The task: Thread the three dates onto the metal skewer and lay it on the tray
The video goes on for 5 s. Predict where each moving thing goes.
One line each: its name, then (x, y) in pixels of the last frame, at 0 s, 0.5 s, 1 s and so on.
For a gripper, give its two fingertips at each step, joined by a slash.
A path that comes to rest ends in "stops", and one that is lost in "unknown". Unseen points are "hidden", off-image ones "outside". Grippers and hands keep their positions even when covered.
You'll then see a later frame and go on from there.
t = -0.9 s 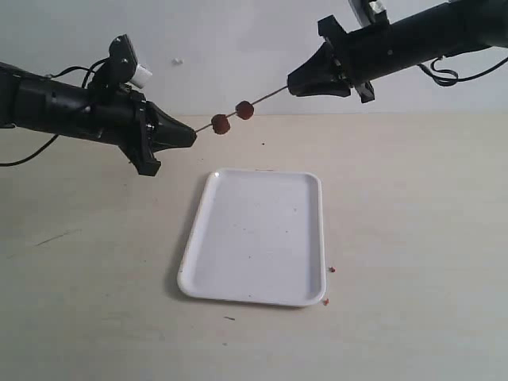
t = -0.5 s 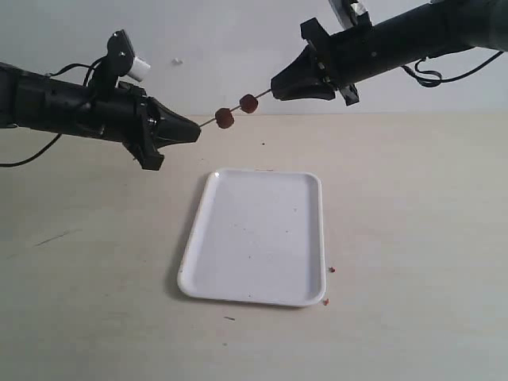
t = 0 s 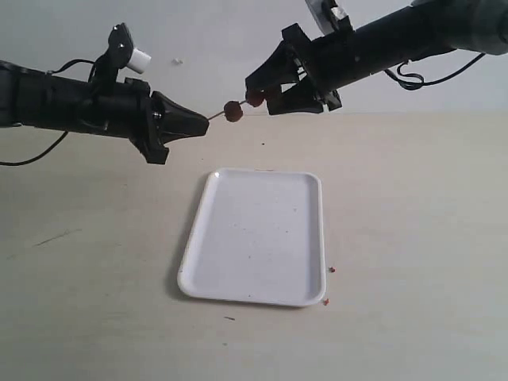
metal skewer: (229, 110) (229, 110) (237, 150) (244, 190) (255, 221) (262, 233) stops
dark red date: (233, 111) (233, 110) (240, 148) (248, 187) (253, 210) hidden (261, 228) stops
dark red date: (255, 97) (254, 96) (256, 135) (259, 175) (262, 203) (264, 210) stops
dark red date: (272, 90) (272, 90) (271, 129) (270, 168) (270, 195) (270, 200) stops
robot's left gripper: (208, 125)/(209, 126) (208, 124)/(209, 125) (219, 157)/(220, 157) (261, 209)/(263, 210) (235, 238)/(271, 244) (240, 193)/(248, 195) (98, 172)/(99, 172) outside (3, 268)/(4, 268) (11, 284)/(12, 285) (12, 285)/(12, 286)
robot's right gripper: (246, 87)/(267, 110) (281, 74)/(303, 101) (354, 55)/(357, 59) (356, 66)/(357, 66) (352, 65)/(352, 65) (362, 61)/(362, 61) outside outside outside outside outside

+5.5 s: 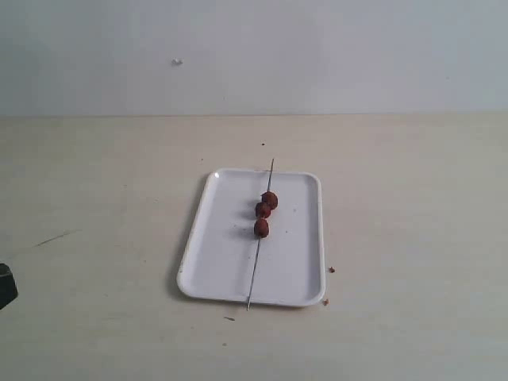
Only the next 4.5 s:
robot's left gripper: (12, 287)/(13, 288) outside outside outside outside stops

